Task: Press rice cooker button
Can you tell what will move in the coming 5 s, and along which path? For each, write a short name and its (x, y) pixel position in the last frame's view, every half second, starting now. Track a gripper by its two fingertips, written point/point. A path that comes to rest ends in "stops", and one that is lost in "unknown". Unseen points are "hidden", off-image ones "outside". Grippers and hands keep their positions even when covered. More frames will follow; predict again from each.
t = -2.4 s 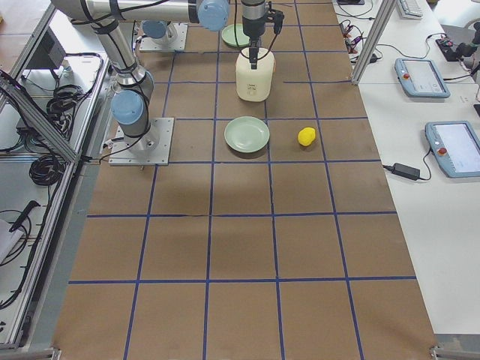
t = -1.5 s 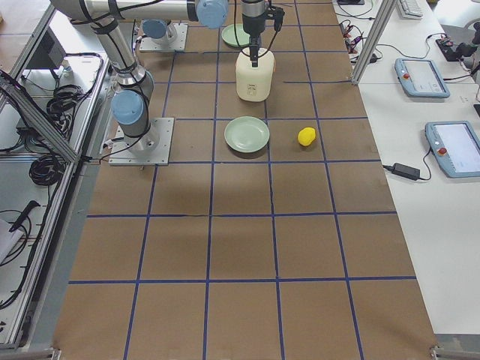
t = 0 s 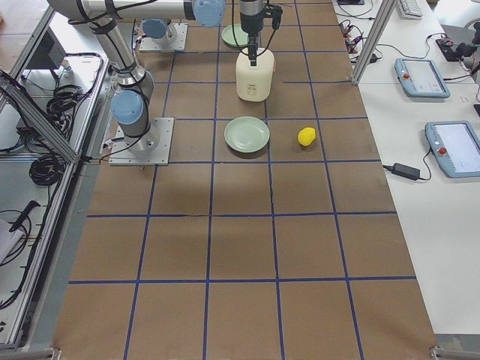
robot's right gripper: (256, 51)/(254, 66) (253, 60)/(253, 64) (249, 64)/(249, 64) (251, 61)/(251, 61) (251, 63)/(251, 63) (253, 62)/(253, 62) (256, 63)/(256, 63) (256, 65)/(256, 65) stops

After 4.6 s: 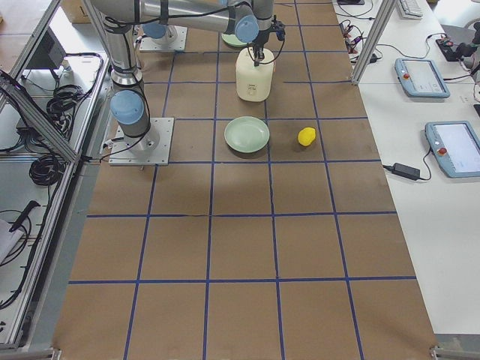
robot's right gripper: (256, 66)/(256, 66) (257, 67)/(257, 67) (257, 66)/(257, 66) (257, 66)/(257, 66) (257, 68)/(257, 68) (256, 68)/(256, 68) (258, 64)/(258, 64) (255, 55)/(255, 56) (255, 48)/(255, 53) (259, 48)/(259, 63) (262, 53)/(262, 68)

